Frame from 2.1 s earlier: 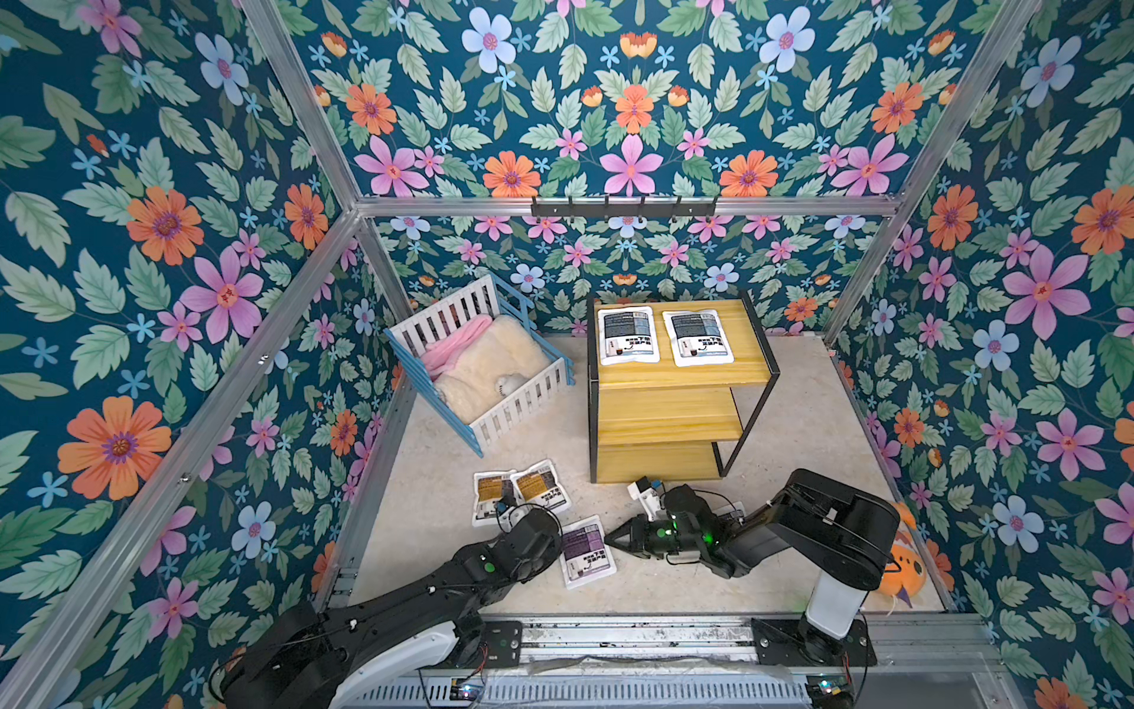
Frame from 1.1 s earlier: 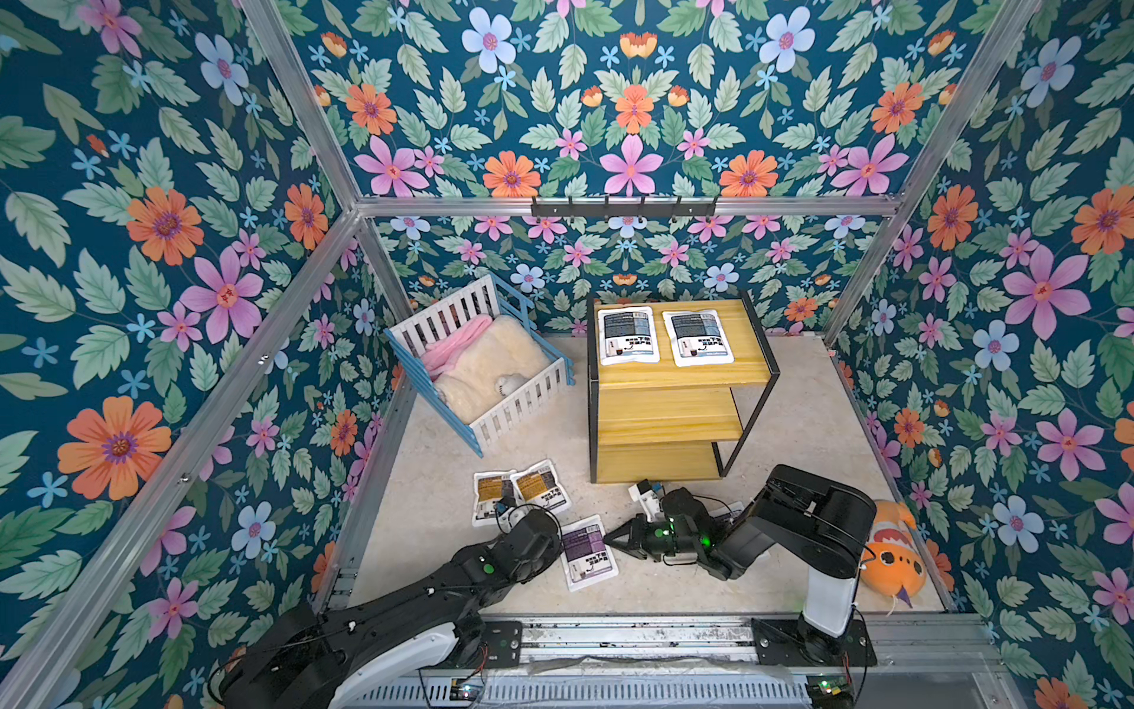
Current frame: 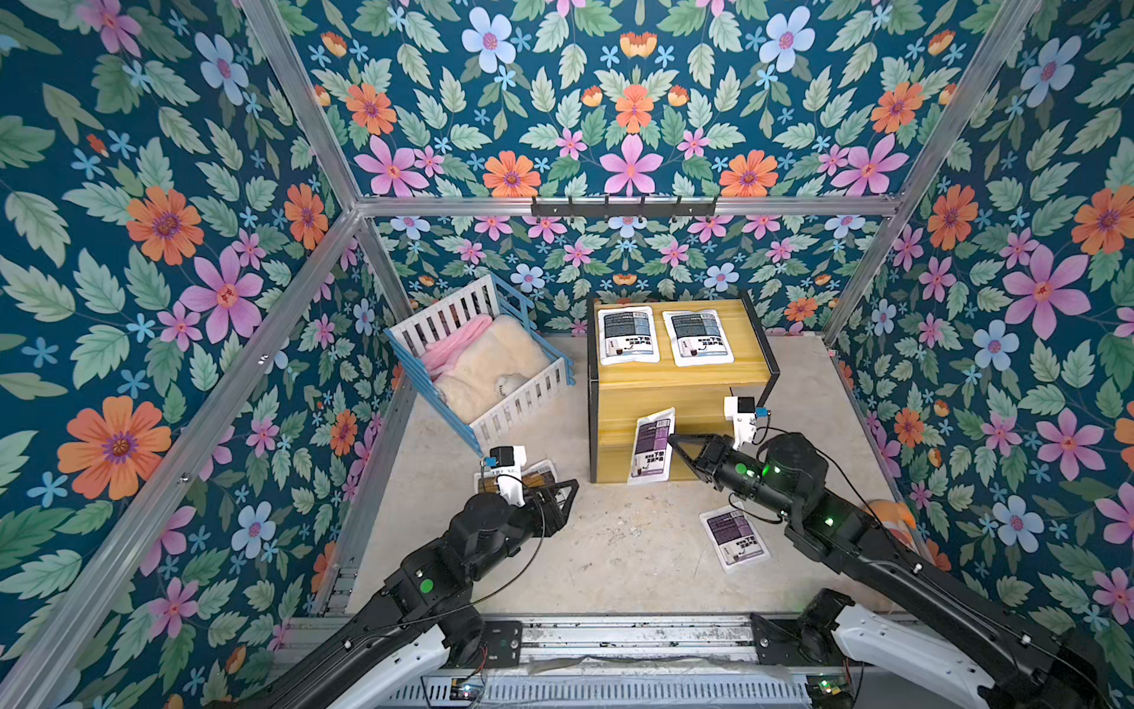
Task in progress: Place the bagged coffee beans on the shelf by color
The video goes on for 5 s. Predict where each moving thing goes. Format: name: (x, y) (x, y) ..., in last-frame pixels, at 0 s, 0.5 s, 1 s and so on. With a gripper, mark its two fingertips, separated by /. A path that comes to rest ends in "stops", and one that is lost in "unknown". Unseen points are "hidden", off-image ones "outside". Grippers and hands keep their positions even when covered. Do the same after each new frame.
purple coffee bag: (652, 447) (641, 425) (638, 424) (638, 424) (638, 424) (638, 424) (633, 419) stops
robot's left gripper: (559, 487)/(577, 485) (565, 487)/(584, 485) (566, 489)/(584, 487) (563, 471)/(583, 477) (567, 472)/(586, 492) (577, 485)/(594, 511) (583, 487)/(598, 514) (585, 489)/(600, 515) (585, 489)/(599, 515) (584, 489)/(598, 515) (582, 481)/(596, 502)
robot's right gripper: (669, 438)/(670, 438) (663, 419)/(663, 419) (660, 415)/(663, 417) (669, 453)/(682, 454) (665, 479)/(678, 459) (649, 454)/(659, 429) (648, 446)/(657, 418) (649, 448)/(660, 424) (646, 447)/(658, 421) (651, 436)/(663, 411) (683, 446)/(703, 428)

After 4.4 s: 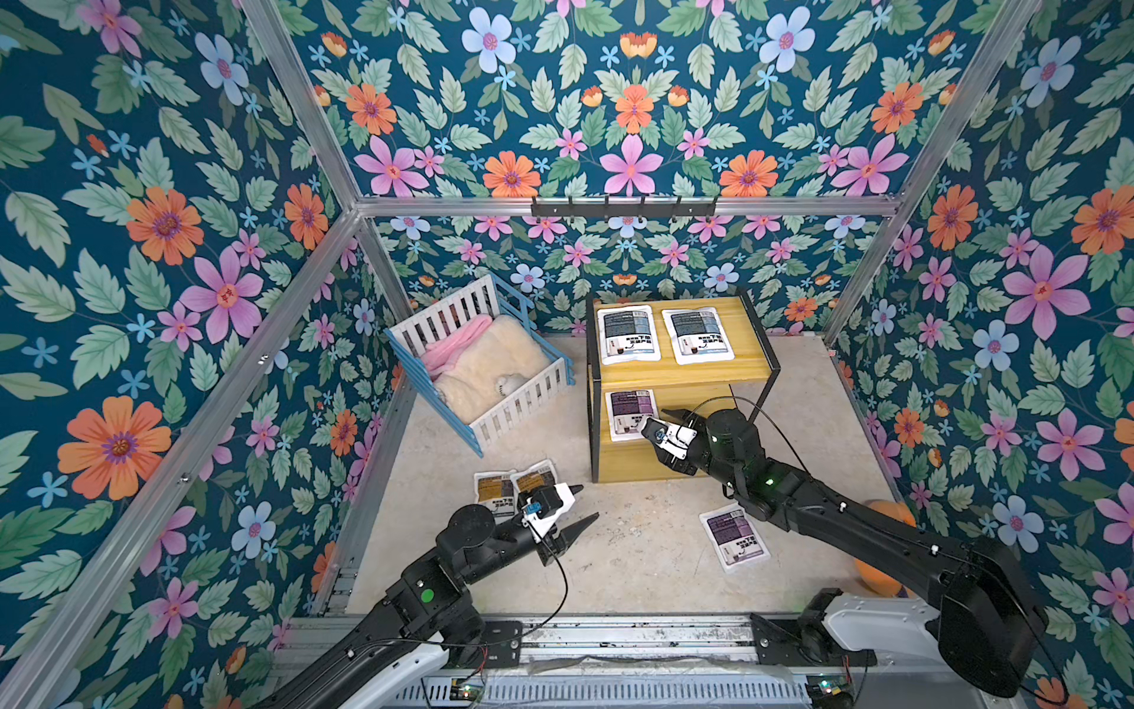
purple coffee bag: (734, 537) (734, 537) (734, 537) (734, 537) (679, 548) (669, 548) (668, 548) (666, 546) (663, 547) stops
robot's left gripper: (584, 489)/(598, 515) (582, 485)/(597, 508) (605, 487)/(620, 496) (633, 528)/(646, 531) (611, 538)/(623, 537) (615, 553)/(624, 551) (632, 554)/(638, 552) stops
robot's right gripper: (651, 437)/(664, 411) (667, 444)/(690, 417) (753, 499)/(773, 516) (738, 518)/(756, 536) (684, 539)/(699, 555) (701, 511)/(715, 524) (693, 551)/(700, 558) (691, 556)/(691, 556) (686, 557)/(687, 558) stops

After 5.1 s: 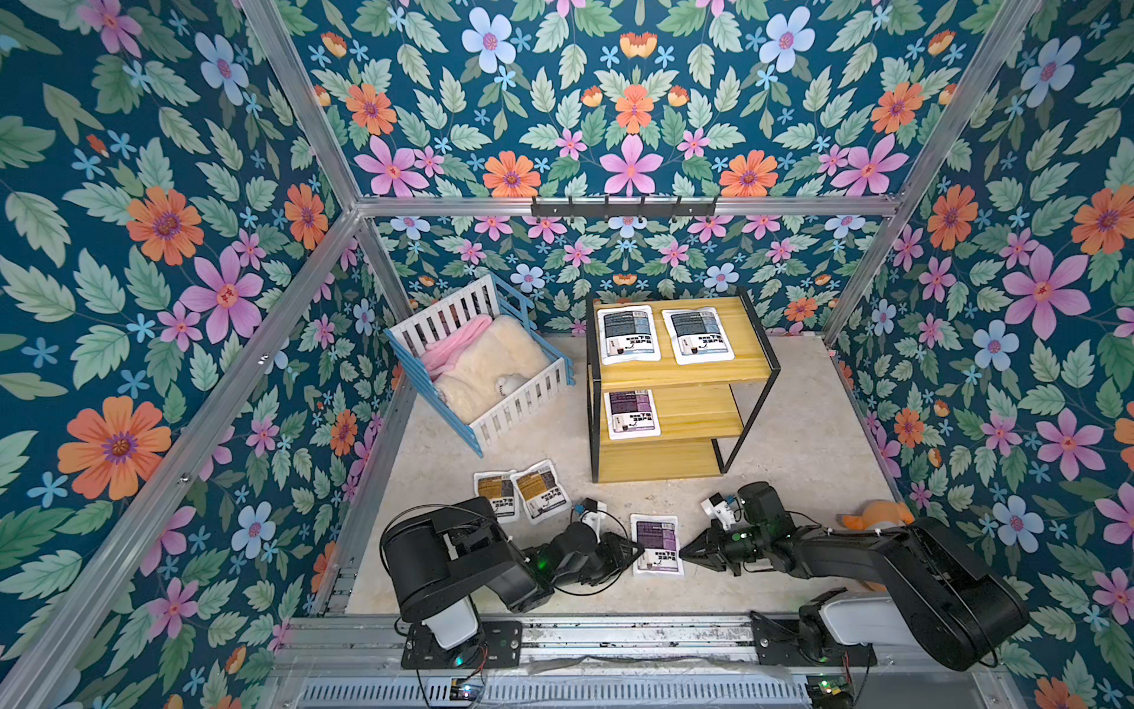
purple coffee bag: (656, 544) (659, 537) (672, 500) (673, 479) (702, 440) (702, 432) (695, 440) (696, 438) (696, 438) (701, 433) (692, 416)
robot's left gripper: (637, 551)/(642, 548) (641, 547)/(641, 547) (655, 505)/(655, 504) (656, 484)/(656, 484) (684, 444)/(684, 444) (687, 435)/(687, 434) (678, 443)/(678, 443) (678, 443)/(678, 443) (678, 443)/(678, 442) (666, 447)/(673, 440) (629, 456)/(639, 453)
robot's right gripper: (680, 555)/(680, 556) (678, 551)/(682, 555) (695, 504)/(704, 496) (713, 494)/(738, 458) (749, 505)/(778, 468) (728, 503)/(747, 468) (712, 473)/(723, 448) (700, 472)/(707, 455) (700, 462)/(700, 461) (707, 453)/(707, 452) (699, 427)/(699, 425)

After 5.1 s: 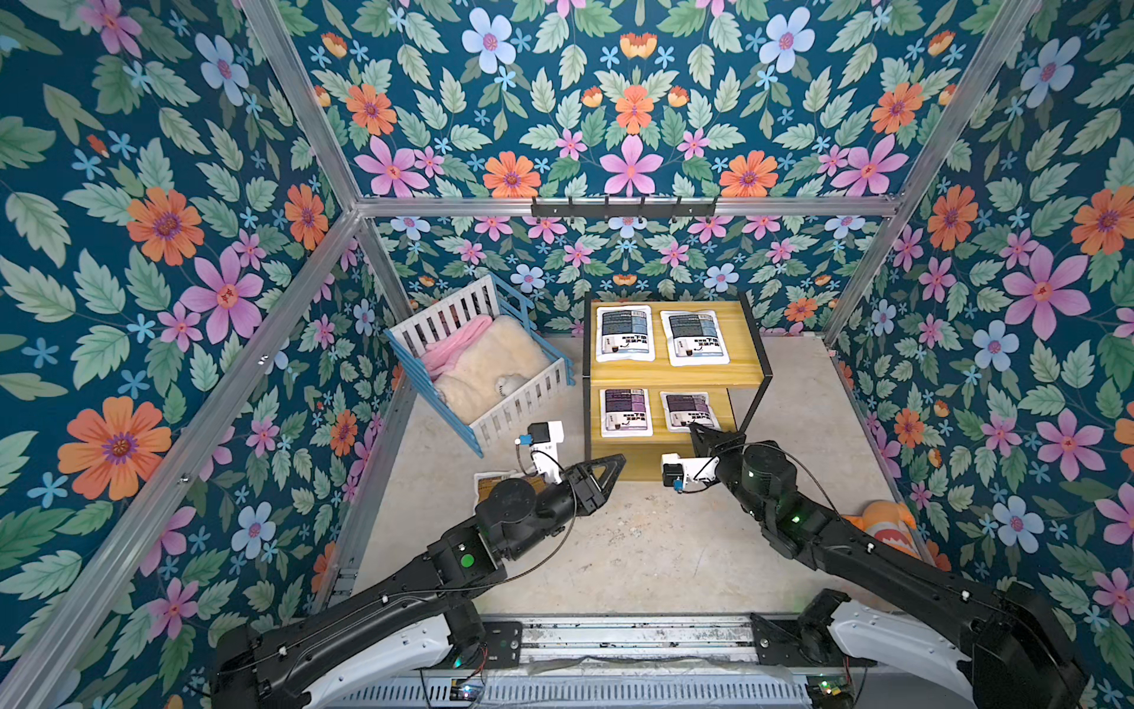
yellow coffee bag: hidden hidden (540, 491) (540, 491) (540, 491) (540, 491) (540, 491) (541, 493) (550, 521) (553, 539) (555, 546)
robot's left gripper: (614, 461)/(624, 458) (593, 468)/(604, 465) (588, 469)/(600, 466) (582, 473)/(593, 469) (526, 472)/(543, 465) (505, 470)/(521, 460) (521, 453)/(536, 445) (527, 459)/(539, 455) (539, 500)/(550, 496) (540, 489)/(552, 483) (522, 537)/(535, 529)
robot's right gripper: (692, 426)/(692, 425) (687, 418)/(687, 417) (690, 424)/(693, 408) (693, 441)/(699, 405) (710, 431)/(751, 400) (731, 439)/(755, 443) (726, 446)/(759, 458) (732, 458)/(764, 465) (714, 466)/(742, 466) (651, 527)/(678, 528) (597, 533)/(610, 541)

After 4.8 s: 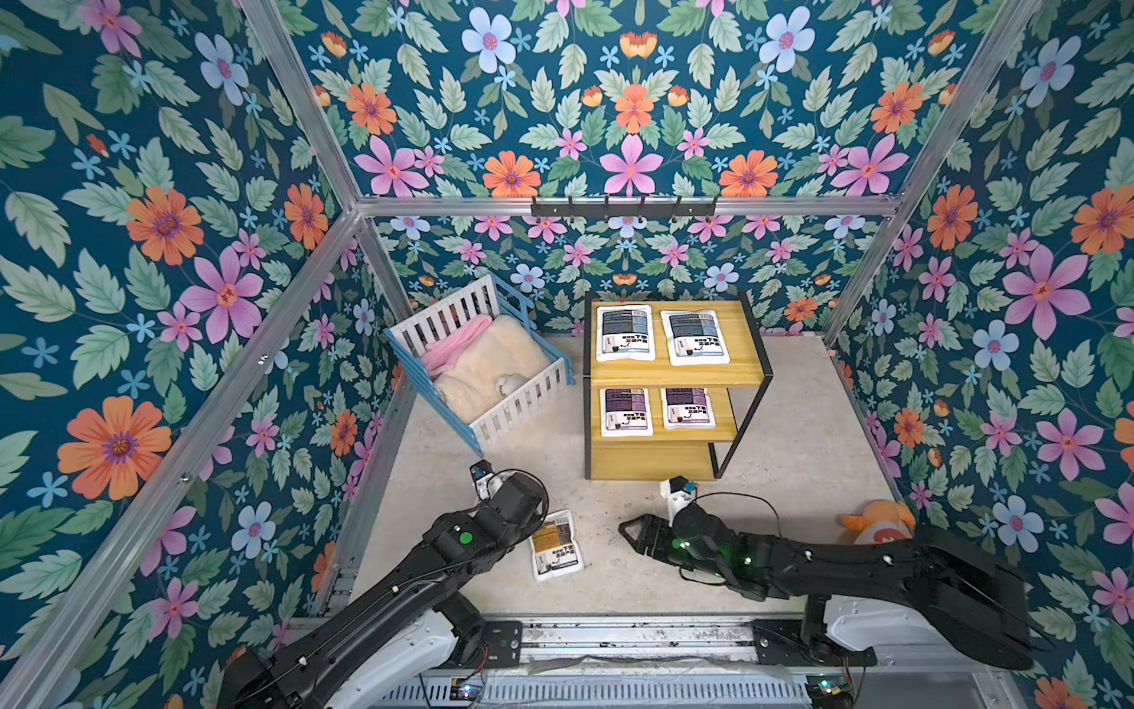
yellow coffee bag: (555, 546) (555, 546) (555, 546) (556, 545) (559, 544) (610, 505) (645, 466) (642, 462) (629, 455) (617, 448) (617, 448)
robot's left gripper: (514, 517)/(530, 508) (527, 541)/(538, 535) (525, 553)/(533, 548) (526, 555)/(533, 551) (528, 553)/(534, 549) (529, 519)/(541, 512) (540, 516)/(551, 511) stops
robot's right gripper: (620, 528)/(640, 536) (582, 541)/(591, 548) (579, 549)/(584, 554) (580, 552)/(583, 555) (577, 551)/(578, 551) (629, 534)/(630, 534) (657, 476)/(658, 477) (659, 474)/(660, 475) (637, 465)/(638, 466) (631, 450)/(632, 450) (629, 454)/(630, 454)

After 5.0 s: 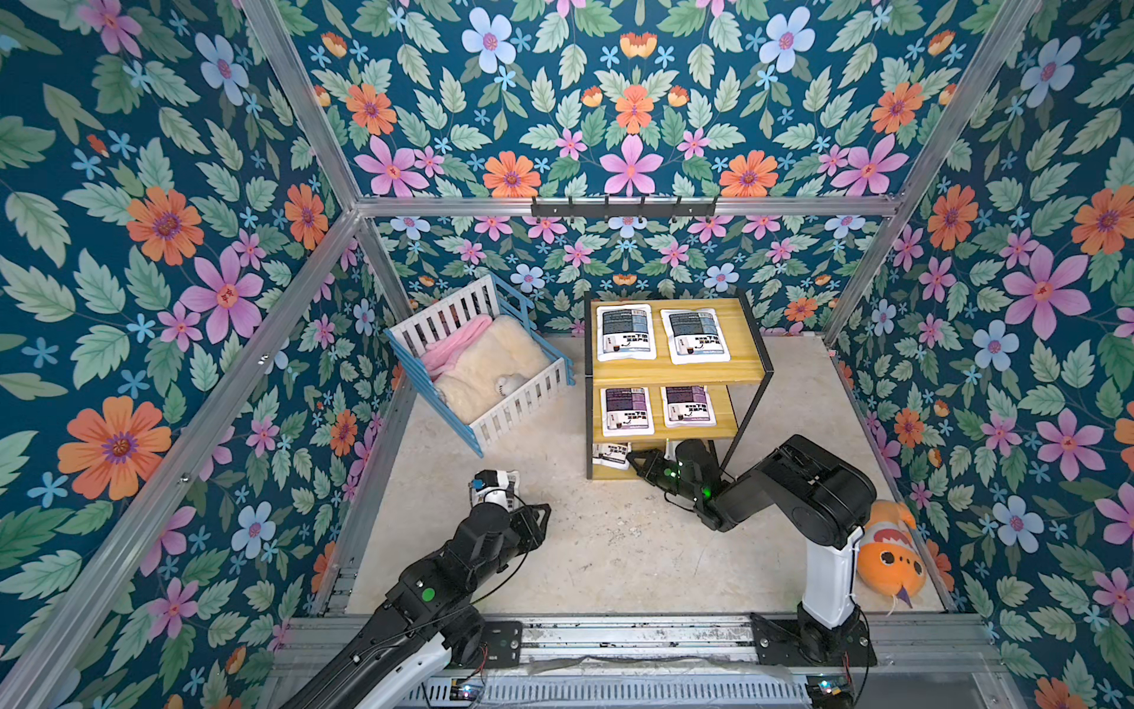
robot's left gripper: (539, 513)/(550, 509) (537, 515)/(548, 510) (540, 498)/(549, 493) (554, 459)/(560, 455) (550, 460)/(556, 456) (545, 460)/(552, 456) stops
robot's right gripper: (629, 454)/(630, 454) (628, 450)/(636, 455) (647, 471)/(656, 476) (636, 483)/(637, 490) (633, 454)/(635, 465) (632, 455)/(635, 466) (628, 460)/(630, 465) (642, 457)/(642, 458) (638, 463)/(638, 464) (636, 459)/(637, 460) (640, 457)/(646, 462)

